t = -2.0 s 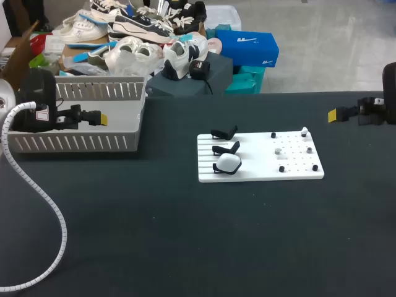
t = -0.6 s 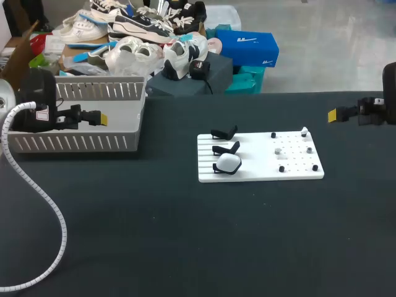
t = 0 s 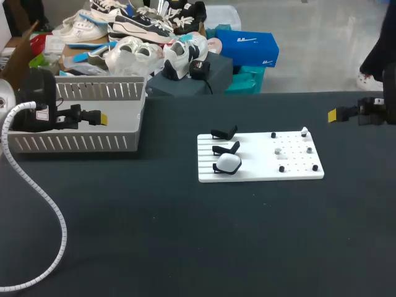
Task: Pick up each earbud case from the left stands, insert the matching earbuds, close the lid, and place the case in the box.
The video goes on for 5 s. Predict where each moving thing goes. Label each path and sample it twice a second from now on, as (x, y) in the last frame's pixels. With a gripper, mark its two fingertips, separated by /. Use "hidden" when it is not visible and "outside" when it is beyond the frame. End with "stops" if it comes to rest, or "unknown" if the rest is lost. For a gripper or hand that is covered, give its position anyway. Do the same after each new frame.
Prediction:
robot's left gripper: (78, 125)/(106, 121) (97, 111)/(121, 118) (134, 112)/(147, 134) (151, 116)/(157, 139) (168, 128)/(169, 156) (190, 134)/(188, 161) (202, 143)/(200, 166) (211, 152)/(211, 168) (220, 157)/(221, 169) (223, 158)/(224, 170) (225, 158)/(226, 169)

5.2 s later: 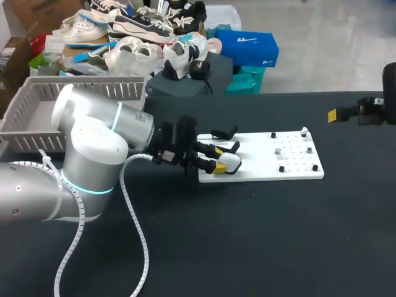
white earbud case: (228, 163) (227, 158) (222, 149) (215, 147) (212, 152) (212, 153) (223, 155) (233, 157) (238, 157) stops
robot's left gripper: (225, 159)/(226, 169) (225, 158)/(225, 165) (218, 144)/(218, 151) (213, 149)/(212, 158) (211, 151)/(209, 160) (211, 151)/(210, 161) (220, 157)/(219, 166) (232, 155)/(232, 164) (236, 156)/(236, 164) stops
robot's right gripper: (332, 119)/(359, 121) (332, 119)/(359, 121) (332, 119)/(359, 121) (332, 119)/(359, 121) (332, 119)/(359, 121) (332, 119)/(359, 121) (332, 119)/(359, 121) (332, 119)/(359, 121) (332, 119)/(359, 121) (332, 119)/(359, 121) (321, 120)/(349, 119)

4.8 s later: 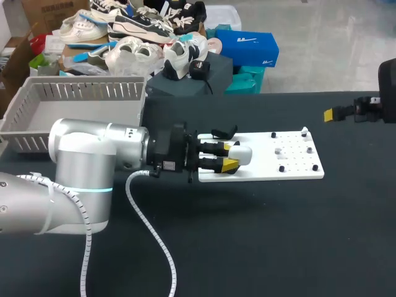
robot's right gripper: (328, 118)/(355, 119) (307, 127)/(334, 123) (280, 139)/(308, 133) (262, 150)/(291, 144) (252, 162)/(282, 156) (247, 168)/(279, 162) (245, 164)/(277, 158) (245, 161)/(276, 155) (244, 159)/(275, 153) (244, 156)/(274, 150) (248, 139)/(279, 131)

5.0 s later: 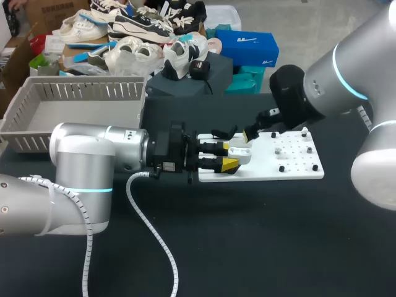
white earbud: (304, 131) (304, 131) (304, 131) (304, 131) (304, 131) (304, 131) (304, 131) (304, 131) (304, 131) (304, 129) (299, 115)
robot's right gripper: (248, 139)/(279, 131) (285, 130)/(320, 117) (295, 134)/(326, 120) (301, 133)/(324, 123) (299, 132)/(315, 125) (300, 135)/(315, 129) (301, 134)/(314, 129) (301, 134)/(312, 130) (303, 134)/(309, 131) (304, 131)/(309, 129) (298, 116)/(304, 114)

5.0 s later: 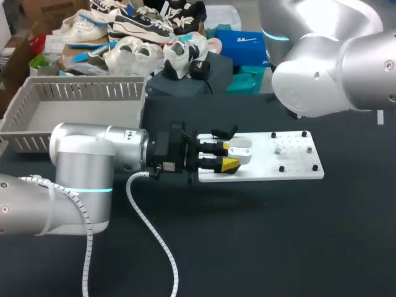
white earbud: (299, 115) (276, 113) (251, 132) (243, 139) (247, 142) (254, 148) (250, 149) (247, 148) (246, 147) stops
robot's right gripper: (298, 116)/(304, 114) (274, 116)/(281, 114) (247, 140)/(254, 139) (242, 143)/(248, 141) (249, 145)/(256, 144) (254, 155)/(261, 155) (246, 152)/(253, 152) (247, 150)/(254, 150) (245, 149)/(251, 149) stops

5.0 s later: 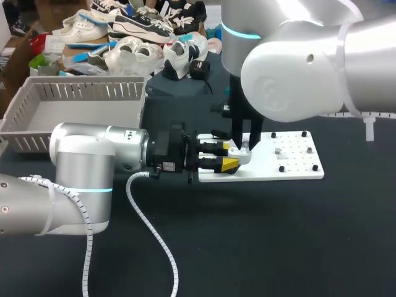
robot's right gripper: (244, 148)/(250, 148) (245, 150)/(252, 150) (243, 151)/(254, 152) (237, 141)/(252, 142) (262, 141)/(280, 144) (285, 142)/(307, 147) (283, 141)/(308, 150) (275, 144)/(292, 151) (274, 148)/(288, 154) (273, 148)/(286, 153) (274, 149)/(283, 152)

